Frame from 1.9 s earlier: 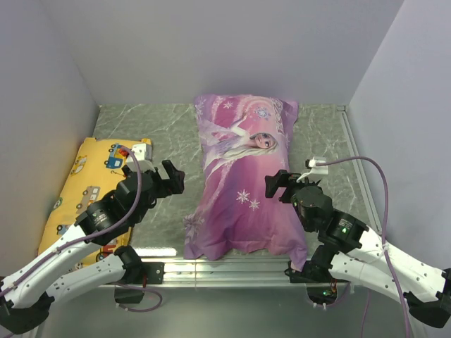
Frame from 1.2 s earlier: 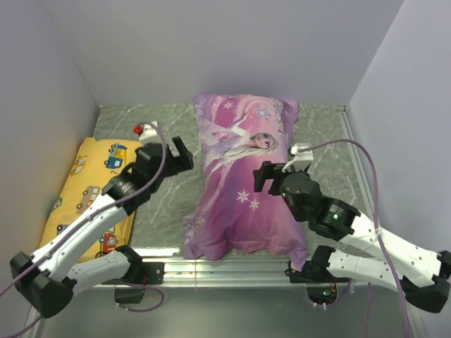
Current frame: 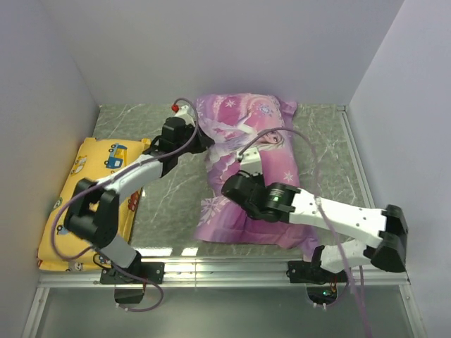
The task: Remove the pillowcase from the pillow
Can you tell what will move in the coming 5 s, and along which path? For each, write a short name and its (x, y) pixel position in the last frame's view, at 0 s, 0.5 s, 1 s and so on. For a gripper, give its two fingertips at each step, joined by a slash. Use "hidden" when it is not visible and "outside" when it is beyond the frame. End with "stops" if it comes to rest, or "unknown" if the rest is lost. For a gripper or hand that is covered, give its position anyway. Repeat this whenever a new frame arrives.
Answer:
pink and purple pillowcase: (252, 172) (251, 187) (244, 164) (244, 144) (248, 139) (248, 154) (262, 178) (271, 182) (261, 180) (262, 185) (266, 187)
robot's left gripper: (214, 141)/(214, 141) (208, 119)/(208, 119) (231, 130)/(232, 130) (197, 114)/(222, 110) (208, 132)/(223, 127) (235, 142)/(235, 142) (254, 162)/(254, 162) (265, 149)/(265, 149) (257, 153)/(257, 153) (259, 156)/(266, 154) (207, 151)/(224, 144)
robot's right gripper: (249, 183)/(249, 183) (272, 159)/(272, 159) (279, 158)/(279, 158) (288, 146)/(288, 146) (291, 148)/(291, 148) (300, 149)/(300, 149) (308, 127)/(323, 136) (285, 133)/(304, 140) (286, 166)/(302, 174) (294, 148)/(308, 157) (268, 160)/(285, 162)

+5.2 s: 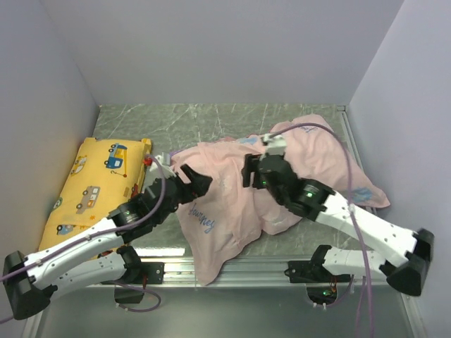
pink and purple pillowcase: (267, 187) (267, 187) (269, 182) (261, 181) (260, 180) (262, 180) (266, 179) (266, 179) (266, 179) (266, 179) (272, 175)
robot's left gripper: (193, 184)/(211, 177) (202, 194)/(205, 192) (194, 187)/(194, 187) (184, 172)/(185, 172) (189, 161)/(211, 156) (210, 173)/(219, 173) (174, 180)/(174, 180) (184, 189)/(184, 189) stops
robot's right gripper: (242, 170)/(261, 168) (211, 181)/(232, 173) (256, 166)/(256, 166) (273, 170)/(273, 170) (270, 170)/(270, 170) (270, 170)/(270, 170) (272, 167)/(272, 167) (262, 163)/(273, 165) (249, 154)/(265, 153) (201, 185)/(220, 176) (218, 174)/(218, 174)

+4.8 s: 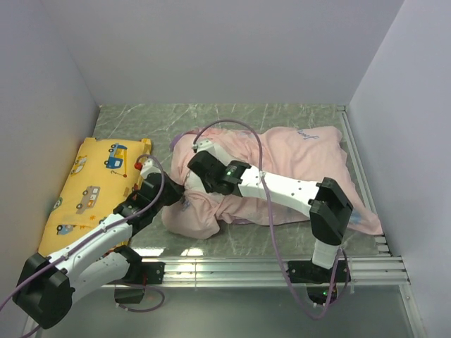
pink and purple pillowcase: (266, 180) (279, 169) (287, 164) (286, 164) (286, 165) (285, 165) (284, 163) (287, 167) (291, 171) stops
white pillow: (258, 175) (269, 166) (276, 160) (275, 160) (274, 161) (275, 161) (278, 162) (281, 166) (282, 169) (280, 173) (278, 175)
robot's left gripper: (184, 188)/(184, 188) (182, 183)/(182, 183) (199, 188)/(208, 186) (190, 189)/(209, 184) (208, 208)/(217, 206) (202, 216)/(202, 216) (197, 201)/(197, 201) (183, 188)/(183, 188) (185, 181)/(185, 181) (181, 176)/(185, 173) (167, 154)/(183, 146)
robot's right gripper: (211, 181)/(212, 181) (245, 162)/(245, 162) (234, 161)/(234, 161) (230, 159)/(230, 159) (228, 159)/(228, 159) (233, 152)/(233, 152) (253, 153)/(253, 153) (246, 179)/(246, 179) (261, 176)/(261, 176) (234, 201)/(234, 201) (238, 197)/(238, 197)

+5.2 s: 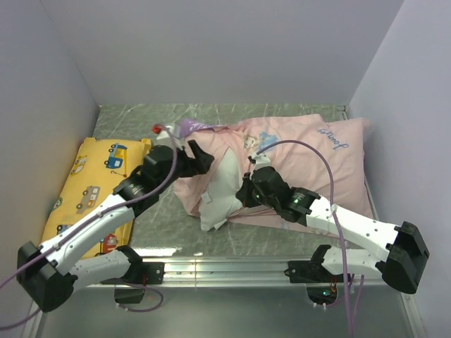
pink and purple pillowcase: (288, 171) (290, 169) (291, 166) (295, 168) (293, 170) (290, 168) (286, 165) (283, 164) (283, 163) (285, 160) (278, 157)
white pillow: (278, 175) (277, 173) (273, 172) (275, 173) (273, 171) (271, 165) (269, 161) (265, 159) (264, 159) (265, 155) (255, 151)
robot's left gripper: (192, 159)/(212, 156) (199, 162)/(202, 162) (173, 156)/(173, 156) (197, 159)/(199, 158) (191, 154)/(207, 144) (169, 129)/(184, 116) (186, 172)/(202, 164) (206, 183)/(223, 177) (216, 172)/(217, 171) (215, 164)/(216, 164) (211, 163)/(212, 162)
robot's right gripper: (238, 195)/(238, 195) (241, 193)/(241, 193) (259, 189)/(259, 189) (268, 191)/(268, 191) (252, 176)/(252, 176) (249, 162)/(249, 162) (244, 149)/(244, 149) (229, 153)/(229, 153) (225, 153)/(234, 154) (254, 162)/(272, 165) (273, 166)/(274, 166)

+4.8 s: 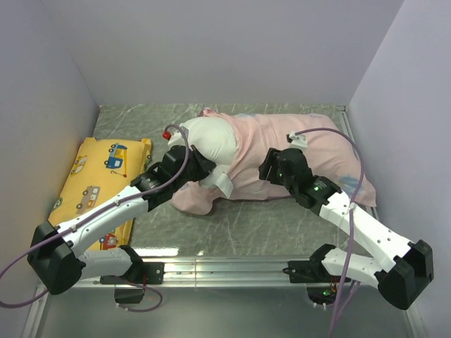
pink and purple pillowcase: (285, 160) (271, 153) (270, 160) (266, 165) (266, 165) (279, 174) (278, 176) (278, 176) (278, 167) (282, 177) (280, 161)
white pillow: (264, 155) (245, 146) (238, 158) (234, 169) (234, 169) (243, 173) (242, 173) (242, 173) (239, 166) (239, 169) (234, 164)
robot's left gripper: (213, 164)/(214, 163) (200, 150)/(201, 150) (181, 169)/(182, 168) (186, 196)/(186, 195) (184, 195)/(185, 195) (182, 200)/(183, 199) (179, 195)/(180, 194) (179, 193)/(179, 192) (177, 187)/(178, 186) (183, 158)/(184, 158) (174, 150)/(189, 141)
robot's right gripper: (260, 167)/(275, 170) (298, 158)/(298, 158) (309, 160)/(309, 160) (250, 136)/(266, 135) (251, 132)/(251, 132) (295, 133)/(295, 133) (272, 143)/(291, 146) (254, 209)/(271, 210) (261, 202)/(261, 202) (289, 134)/(289, 134) (240, 139)/(240, 139)

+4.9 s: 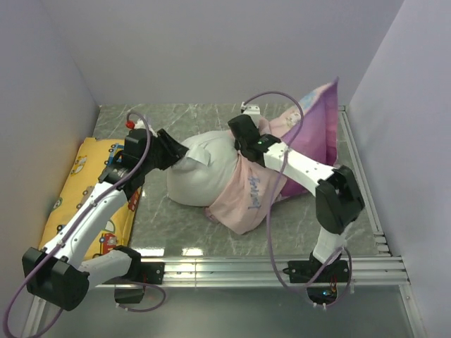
pink and purple pillowcase: (283, 161) (271, 160) (271, 165) (269, 166) (267, 167) (264, 164) (262, 165) (264, 168) (265, 169) (267, 169) (263, 172)
white pillow: (236, 165) (228, 161) (229, 163) (227, 163) (224, 163) (220, 166) (205, 161) (205, 163) (208, 164) stops
robot's left gripper: (180, 155)/(188, 150) (173, 161)/(193, 153) (199, 171)/(199, 171) (190, 165)/(190, 165) (191, 164)/(191, 164) (189, 162)/(189, 162) (161, 140)/(161, 140) (168, 151)/(168, 151) (169, 154)/(170, 154) (168, 155)/(168, 154) (166, 155)/(166, 155)
robot's right gripper: (243, 144)/(243, 144) (234, 133)/(234, 133) (228, 133)/(237, 134) (256, 130)/(277, 131) (253, 190)/(272, 188) (266, 180)/(266, 180) (310, 161)/(310, 161) (291, 156)/(306, 161) (267, 133)/(286, 136) (314, 129)/(314, 129) (289, 129)/(305, 136)

